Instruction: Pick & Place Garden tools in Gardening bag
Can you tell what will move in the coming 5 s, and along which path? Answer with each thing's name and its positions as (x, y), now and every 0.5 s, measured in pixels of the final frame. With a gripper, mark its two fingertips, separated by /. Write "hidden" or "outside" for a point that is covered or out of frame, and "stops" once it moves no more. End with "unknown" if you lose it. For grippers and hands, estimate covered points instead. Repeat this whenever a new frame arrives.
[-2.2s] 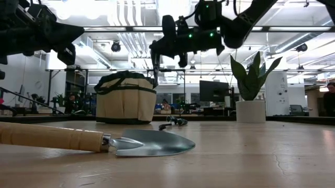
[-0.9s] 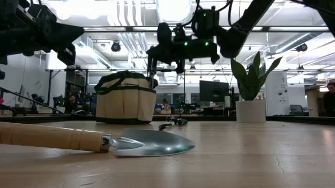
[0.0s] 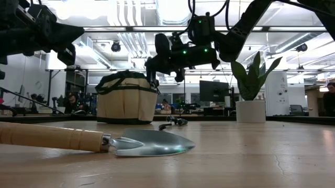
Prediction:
beige canvas gardening bag: (127, 98) (128, 98) (128, 98) (128, 98) (128, 98) (128, 98) (129, 98) (129, 98) (132, 98) (137, 99) (138, 97)
dark green-handled garden snips: (151, 85) (151, 88) (153, 88) (153, 88) (153, 88) (154, 88) (155, 88) (155, 88) (162, 88) (167, 89) (167, 89)
robot's right gripper: (145, 64)/(146, 66) (143, 67)/(147, 71) (147, 66)/(150, 71) (148, 47)/(152, 53) (126, 48)/(131, 54) (109, 61)/(114, 67) (111, 73)/(115, 76) (119, 80)/(119, 81) (137, 85)/(137, 85) (152, 90)/(152, 90) (150, 81)/(150, 81)

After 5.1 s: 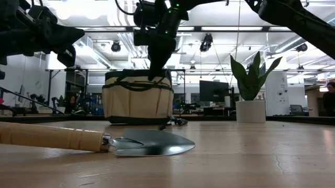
robot's right gripper: (149, 79)/(149, 79) (148, 77)/(148, 78) (143, 65)/(143, 69) (150, 40)/(150, 47) (166, 35)/(165, 47) (185, 71)/(189, 79) (180, 76)/(190, 84) (169, 86)/(180, 95) (178, 102)/(190, 108) (177, 111)/(189, 115) (177, 124)/(190, 126)

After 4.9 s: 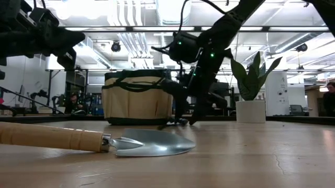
beige canvas gardening bag: (138, 97) (138, 97) (127, 97) stops
dark green-handled garden snips: (167, 89) (167, 89) (157, 88) stops
black pruning shears with wrist strap: (175, 122) (178, 122) (185, 121) (195, 98) (174, 56) (152, 15) (157, 13) (157, 14) (149, 17) (144, 14) (140, 11)
robot's left gripper: (83, 38)/(83, 38) (83, 39)/(83, 39) (83, 39)/(83, 39) (83, 39)/(83, 39) (84, 35)/(84, 35) (91, 36)/(91, 36) outside outside outside outside outside
robot's right gripper: (177, 122)/(189, 125) (180, 126)/(186, 126) (189, 124)/(190, 124) (202, 104)/(203, 105) (186, 57)/(188, 60) (162, 12)/(163, 15) outside/(170, 1) outside (172, 0)/(174, 4) outside/(160, 0) outside

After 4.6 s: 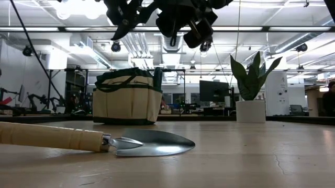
robot's right gripper: outside/(160, 0) outside outside outside/(152, 5) outside/(137, 4) outside outside outside outside outside outside

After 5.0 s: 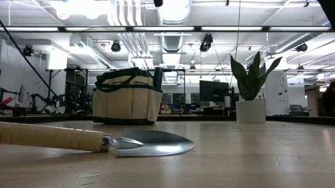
black pruning shears with wrist strap: hidden hidden hidden hidden hidden hidden hidden (77, 30) (91, 60) (93, 62) (98, 70)
robot's left gripper: outside outside outside outside outside outside outside (91, 18)/(92, 15) (97, 41)/(99, 39) (98, 48)/(100, 46) (104, 48)/(105, 47)

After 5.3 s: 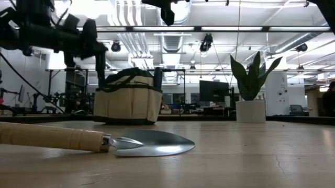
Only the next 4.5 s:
beige canvas gardening bag: (128, 97) (137, 97) (145, 96) stops
dark green-handled garden snips: (157, 88) (165, 88) (174, 89) (179, 89) stops
black pruning shears with wrist strap: (100, 69) (105, 67) (110, 64) (114, 58) (110, 57) (107, 59) (113, 60) (113, 68) (110, 71) (109, 75)
robot's left gripper: (106, 50)/(107, 48) (102, 53)/(104, 51) (110, 52)/(112, 49) (120, 36)/(121, 34) (112, 38)/(112, 36) (108, 42)/(109, 40) (115, 41)/(116, 39) (117, 42)/(118, 40) (109, 44)/(109, 41) (112, 52)/(113, 50)
robot's right gripper: outside outside outside/(141, 1) outside/(141, 2) outside/(141, 1) outside/(141, 2) (141, 2)/(141, 6) stops

